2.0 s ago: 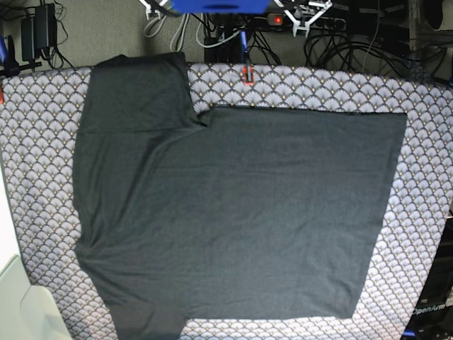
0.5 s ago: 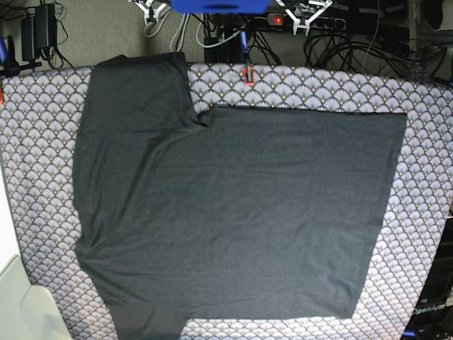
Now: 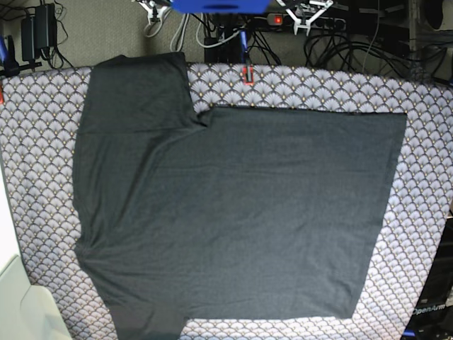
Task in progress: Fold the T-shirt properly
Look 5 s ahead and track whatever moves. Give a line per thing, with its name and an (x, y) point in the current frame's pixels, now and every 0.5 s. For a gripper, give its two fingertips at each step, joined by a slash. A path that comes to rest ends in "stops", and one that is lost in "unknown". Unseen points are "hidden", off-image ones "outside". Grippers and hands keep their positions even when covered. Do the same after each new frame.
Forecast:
robot's left gripper: (299, 3)/(298, 3) outside outside (336, 33)/(335, 33) (340, 52)/(340, 52) (348, 69)/(337, 69) (349, 75)/(337, 74) stops
robot's right gripper: outside outside outside (92, 22)/(90, 22) (95, 58)/(77, 57) (103, 88)/(82, 89) (93, 87)/(73, 87) (105, 82)/(85, 84) (106, 80)/(86, 82) (107, 81)/(87, 83) (123, 78)/(103, 81)

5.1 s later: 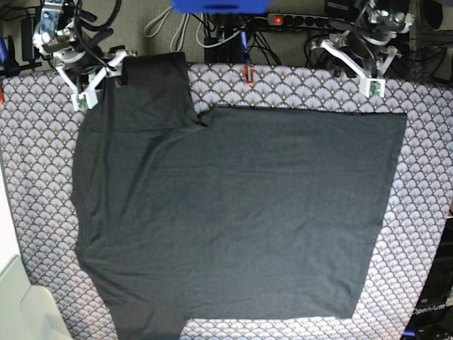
robot's left gripper: (349, 76)/(337, 75) (349, 76)/(337, 76) (381, 95)/(361, 99) (410, 116)/(389, 122) (412, 119)/(392, 124) (415, 125)/(397, 133) (402, 131)/(384, 137) (400, 129)/(383, 134) (393, 128)/(391, 129) (392, 122)/(391, 123) (387, 119)/(385, 120)
robot's right gripper: (127, 77)/(107, 81) (118, 80)/(116, 81) (119, 82)/(117, 82) (118, 83)/(117, 83) (118, 85)/(116, 85) (118, 85)/(116, 85) (118, 85)/(116, 85) (117, 84)/(116, 84) (116, 85)/(114, 85) (102, 87)/(100, 87) (85, 90)/(83, 91)

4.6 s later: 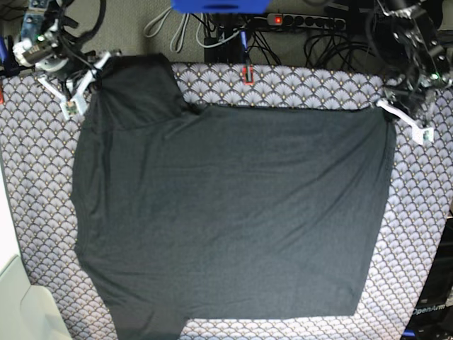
dark grey T-shirt: (220, 203) (219, 203) (218, 216) (218, 232) (216, 241) (216, 246) (218, 249) stops
robot's left gripper: (390, 119)/(388, 119) (388, 122)/(386, 122) (392, 160)/(390, 160) (379, 187)/(378, 188) (394, 215)/(392, 215) (389, 231)/(387, 231) (393, 241)/(392, 242) (382, 250)/(381, 250) (387, 246)/(374, 249) (394, 219)/(376, 223) (400, 201)/(383, 207)
robot's right gripper: (99, 86)/(97, 86) (83, 94)/(81, 94) (69, 140)/(67, 141) (57, 177)/(55, 178) (67, 188)/(65, 189) (70, 203)/(69, 203) (83, 228)/(82, 228) (93, 243)/(91, 244) (103, 219)/(93, 223) (86, 205)/(69, 212) (87, 188)/(69, 194)

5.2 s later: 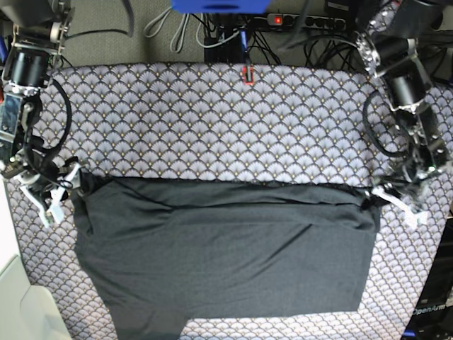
dark grey T-shirt: (219, 250) (219, 250) (219, 250) (219, 250) (219, 250) (219, 250) (219, 246) (220, 242) (220, 237) (214, 213) (205, 189)
robot's left gripper: (391, 197)/(375, 203) (390, 195)/(374, 201) (390, 196)/(374, 202) (384, 195)/(368, 201) (381, 196)/(375, 199) (379, 197)/(378, 197) (379, 197)/(378, 197) (379, 193)/(378, 194) (395, 179)/(394, 179) (403, 158)/(402, 158) (393, 129)/(392, 129)
robot's right gripper: (86, 188)/(69, 194) (86, 187)/(68, 194) (87, 187)/(69, 193) (87, 183)/(69, 190) (86, 183)/(68, 190) (89, 179)/(72, 185) (92, 181)/(75, 185) (85, 177)/(83, 178) (65, 168)/(64, 169) (42, 149)/(40, 150) (22, 127)/(20, 127)

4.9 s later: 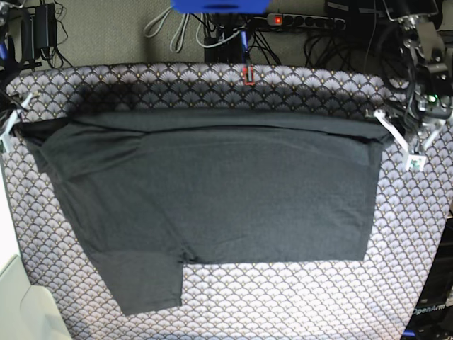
dark grey T-shirt: (206, 191) (202, 183) (198, 192) (197, 193) (200, 182) (204, 172) stops
robot's left gripper: (396, 133)/(394, 133) (395, 126)/(393, 126) (396, 171)/(395, 171) (396, 160)/(395, 160) (390, 132)/(389, 132) (387, 108)/(386, 108) (387, 105)/(386, 104) (398, 105)/(371, 99) (438, 133)/(412, 135) (428, 201)/(403, 206) (424, 204)/(400, 208)
robot's right gripper: (22, 132)/(20, 132) (14, 126)/(12, 127) (9, 158)/(7, 159) (13, 141)/(11, 142) (27, 111)/(25, 112) (38, 89)/(36, 90) (44, 87)/(42, 88) (45, 85)/(31, 91) (12, 137)/outside (60, 216)/(42, 221) (84, 237)/(67, 239)

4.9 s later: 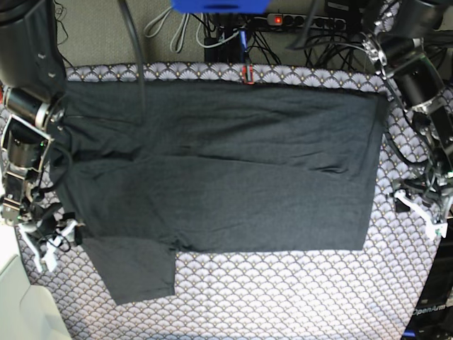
robot's left gripper: (423, 204)/(399, 209) (425, 194)/(400, 198) (422, 189)/(397, 192) (423, 180)/(398, 182) (424, 180)/(398, 183) (421, 201)/(396, 205) (380, 228)/(356, 233) (374, 228)/(351, 233) (376, 225)/(354, 233) (369, 228)/(346, 234) (369, 225)/(346, 231)
robot's right gripper: (79, 239)/(62, 241) (82, 231)/(65, 231) (84, 225)/(67, 224) (85, 216)/(68, 216) (83, 212)/(72, 212) (81, 211)/(80, 212) (82, 213)/(80, 213) (87, 213)/(86, 213) (88, 209)/(86, 209) (92, 209)/(90, 209) (92, 209)/(90, 209)

